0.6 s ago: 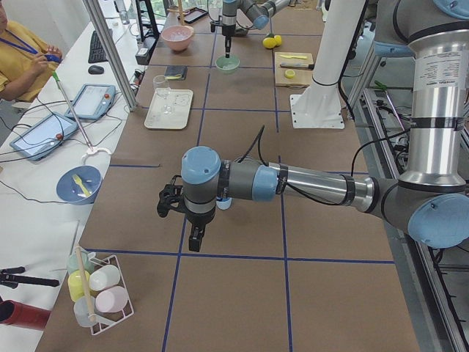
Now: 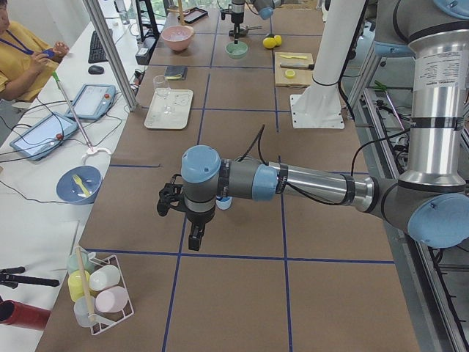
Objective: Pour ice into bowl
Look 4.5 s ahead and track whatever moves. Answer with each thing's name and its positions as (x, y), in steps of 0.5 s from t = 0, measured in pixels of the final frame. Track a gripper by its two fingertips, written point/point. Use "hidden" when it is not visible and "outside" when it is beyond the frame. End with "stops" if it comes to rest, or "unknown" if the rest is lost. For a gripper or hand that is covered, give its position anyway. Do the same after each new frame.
robot's right gripper: (236, 43)/(236, 42) (239, 42)/(239, 42) (238, 43)/(238, 42) (234, 32)/(233, 27) (235, 7)/(233, 1) (240, 2)/outside stops

